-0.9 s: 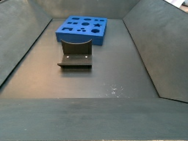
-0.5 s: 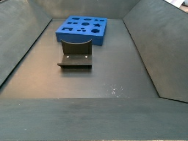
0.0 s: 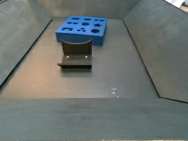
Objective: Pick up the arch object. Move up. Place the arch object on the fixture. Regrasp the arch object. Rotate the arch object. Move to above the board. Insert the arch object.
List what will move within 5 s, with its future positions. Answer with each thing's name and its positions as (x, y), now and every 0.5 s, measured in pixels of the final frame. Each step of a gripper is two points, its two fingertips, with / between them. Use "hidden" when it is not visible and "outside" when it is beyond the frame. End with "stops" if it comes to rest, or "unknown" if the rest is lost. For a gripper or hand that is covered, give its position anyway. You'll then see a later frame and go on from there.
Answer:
yellow arch block: hidden hidden hidden hidden hidden (92, 1) (89, 6) (85, 13) (81, 15) (78, 14) (77, 14)
gripper: outside outside outside outside outside outside (84, 1)/(92, 2) (81, 13)/(88, 13) (77, 13)/(85, 13) (74, 12)/(82, 13) (73, 13)/(81, 13)

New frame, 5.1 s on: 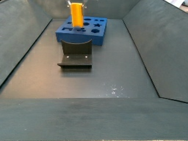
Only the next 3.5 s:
yellow arch block: (77, 15) (76, 14) (71, 14) (68, 15) (68, 17) (67, 18) stops
gripper: (74, 13)/(81, 14) (72, 12)/(79, 13) (66, 6)/(74, 6) (65, 14)/(72, 15) (64, 16)/(72, 17) stops

